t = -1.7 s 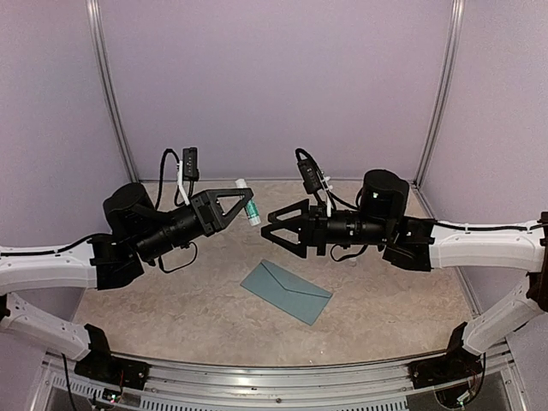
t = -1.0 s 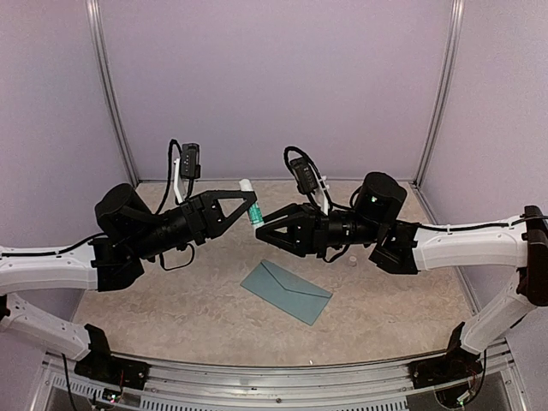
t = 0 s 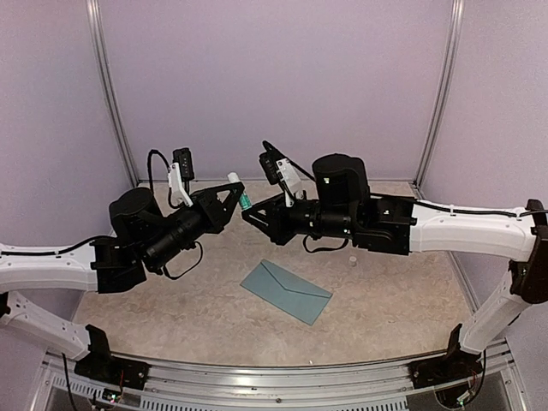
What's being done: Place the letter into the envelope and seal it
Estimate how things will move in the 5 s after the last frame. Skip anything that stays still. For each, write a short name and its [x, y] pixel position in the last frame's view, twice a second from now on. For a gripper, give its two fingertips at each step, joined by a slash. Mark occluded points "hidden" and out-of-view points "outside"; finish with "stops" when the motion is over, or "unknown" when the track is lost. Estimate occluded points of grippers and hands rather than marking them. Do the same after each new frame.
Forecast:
green and white glue stick: [241, 194] [242, 201] [246, 206] [248, 208] [249, 208] [240, 193] [242, 186] [250, 192] [252, 200] [249, 207] [243, 198]
robot's left gripper: [238, 188]/[242, 187] [232, 197]/[237, 195] [240, 194]/[242, 194] [245, 199]/[245, 201] [246, 200]/[246, 202] [237, 190]/[240, 191] [240, 199]/[241, 199] [231, 192]/[238, 191] [248, 204]/[252, 209] [252, 204]/[254, 207] [247, 196]/[249, 197]
robot's right gripper: [246, 212]/[250, 210] [241, 218]/[251, 212] [260, 229]/[265, 215] [257, 234]/[255, 227] [256, 231]/[255, 228] [246, 215]/[249, 212] [243, 196]/[248, 193] [257, 214]/[260, 212] [257, 223]/[256, 220] [255, 230]/[254, 227] [248, 220]/[250, 218]

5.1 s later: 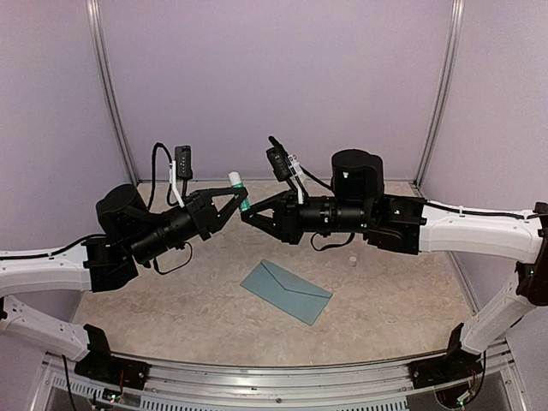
green and white glue stick: [241, 194] [234, 196] [241, 200] [248, 206] [248, 208] [245, 201] [240, 201] [236, 201] [239, 207] [241, 211] [243, 215]
robot's left gripper: [243, 192]/[246, 192] [234, 192]/[238, 191] [241, 196]/[243, 196] [249, 201]/[249, 202] [251, 203]/[251, 205] [246, 197]/[248, 198] [231, 192]/[235, 191] [234, 197]/[238, 197] [239, 201]/[239, 203] [243, 206]/[242, 209] [245, 209]/[245, 212]
robot's right gripper: [244, 214]/[247, 212] [237, 212]/[243, 209] [264, 220]/[271, 209] [260, 234]/[257, 225] [256, 233]/[255, 229] [250, 221]/[252, 219] [236, 211]/[242, 208] [251, 215]/[271, 200] [256, 234]/[255, 221] [252, 236]/[249, 228] [250, 235]/[248, 229]

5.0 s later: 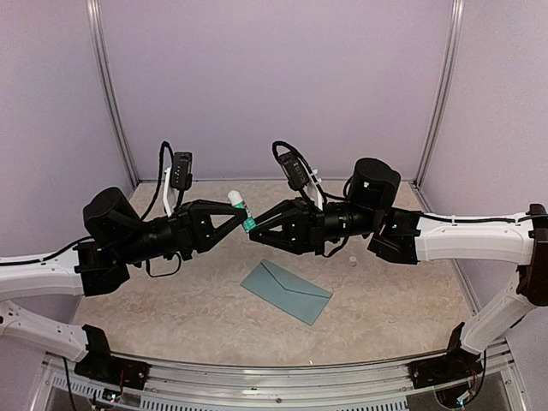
green and white glue stick: [243, 215] [243, 214] [242, 213] [242, 209] [239, 197] [236, 199] [237, 206] [241, 214] [243, 217] [242, 213] [238, 204]
robot's left gripper: [245, 209]/[245, 212] [244, 209]/[244, 211] [244, 208]/[243, 210] [243, 207]/[243, 209] [237, 189]/[240, 189] [232, 195]/[235, 194] [235, 200]/[236, 201] [241, 209]/[240, 211] [243, 212]/[243, 214] [243, 212]/[243, 214] [238, 203]/[239, 204]
robot's right gripper: [250, 235]/[248, 229] [251, 236]/[248, 229] [251, 238]/[248, 230] [250, 234]/[249, 231] [242, 210]/[246, 207] [238, 215]/[249, 208] [260, 223]/[264, 209] [258, 239]/[253, 230] [255, 236]/[251, 229] [254, 235]/[252, 232] [246, 223]/[248, 220]

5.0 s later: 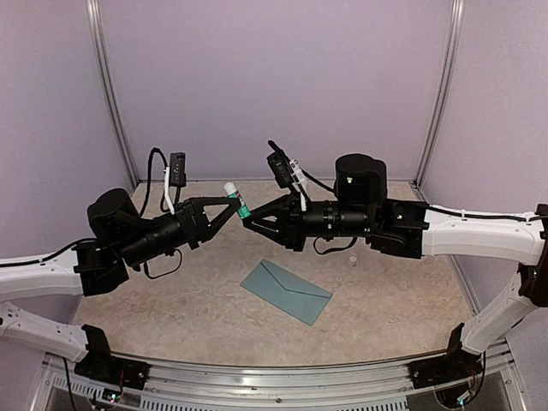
green and white glue stick: [238, 203] [247, 193] [249, 204] [244, 221] [239, 216] [227, 199] [230, 205] [233, 210] stops
robot's left gripper: [237, 201]/[239, 202] [237, 202]/[239, 203] [232, 200]/[235, 207] [246, 208]/[247, 216] [247, 207]/[247, 209] [231, 188]/[234, 187] [224, 200]/[227, 198] [232, 195]/[233, 195] [236, 202]/[235, 204] stops
robot's right gripper: [245, 221]/[248, 218] [248, 209]/[254, 206] [253, 224]/[254, 221] [252, 241]/[251, 238] [252, 236]/[251, 233] [237, 212]/[241, 209] [230, 221]/[240, 215] [255, 224]/[265, 209] [252, 240]/[250, 229] [248, 242]/[246, 231] [247, 238]/[246, 234]

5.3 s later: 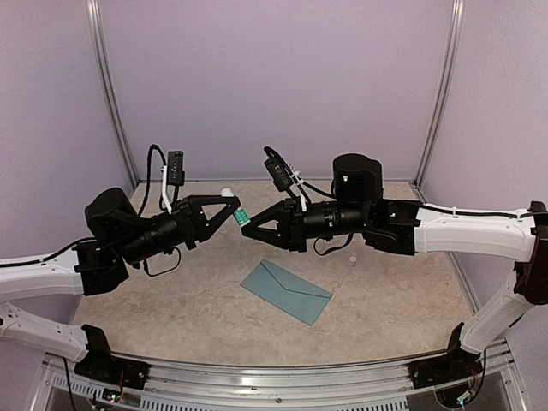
green and white glue stick: [236, 210] [231, 203] [231, 208] [238, 222] [242, 227] [245, 224] [248, 221] [248, 220] [217, 189] [208, 197] [209, 204]
robot's left gripper: [236, 200]/[238, 201] [226, 196]/[230, 195] [228, 201]/[230, 201] [236, 214]/[237, 217] [242, 219]/[242, 221] [249, 218]/[250, 223] [251, 215]/[251, 218] [252, 218]/[253, 220] [210, 168]/[214, 168] [207, 199]/[211, 199] [209, 200]/[212, 201]
robot's right gripper: [244, 229]/[245, 226] [234, 220]/[239, 217] [254, 220]/[273, 206] [250, 244]/[249, 229] [245, 242]/[244, 238] [247, 238]/[247, 235] [250, 233]/[249, 230] [253, 236]/[254, 220] [318, 219]/[340, 216] [349, 259]/[366, 255] [348, 258]/[358, 255]

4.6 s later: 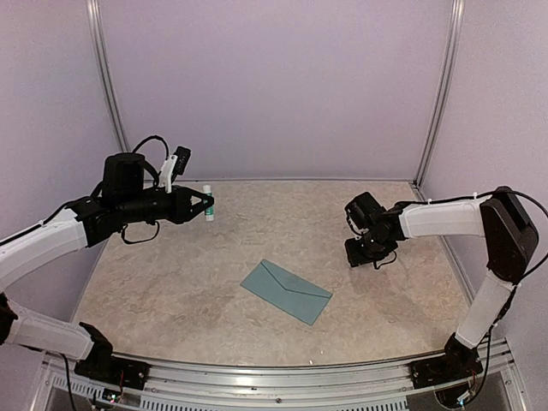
green and white glue stick: [208, 203] [209, 204] [210, 205] [220, 214] [254, 244] [273, 258] [275, 261] [274, 264] [272, 270] [269, 282] [265, 283]
small white glue cap: hidden hidden hidden hidden [308, 234] [292, 240] [288, 244] [284, 247] [280, 252] [276, 267] [273, 271]
robot's left gripper: [208, 199]/[212, 200] [209, 200]/[213, 201] [210, 201]/[214, 202] [220, 208]/[223, 210] [265, 244]/[268, 249] [277, 255]/[280, 261] [278, 258]/[280, 263] [278, 260]/[280, 265] [275, 265]/[277, 270] [272, 276]/[275, 281] [268, 276]/[271, 282]
robot's right gripper: [350, 259]/[364, 256] [349, 258]/[358, 256] [349, 261]/[356, 259] [340, 247]/[345, 246] [302, 231]/[303, 229] [293, 240]/[293, 238] [290, 245]/[290, 243] [288, 246]/[287, 244] [282, 252]/[282, 250] [279, 265]/[279, 263] [274, 273]/[275, 270]

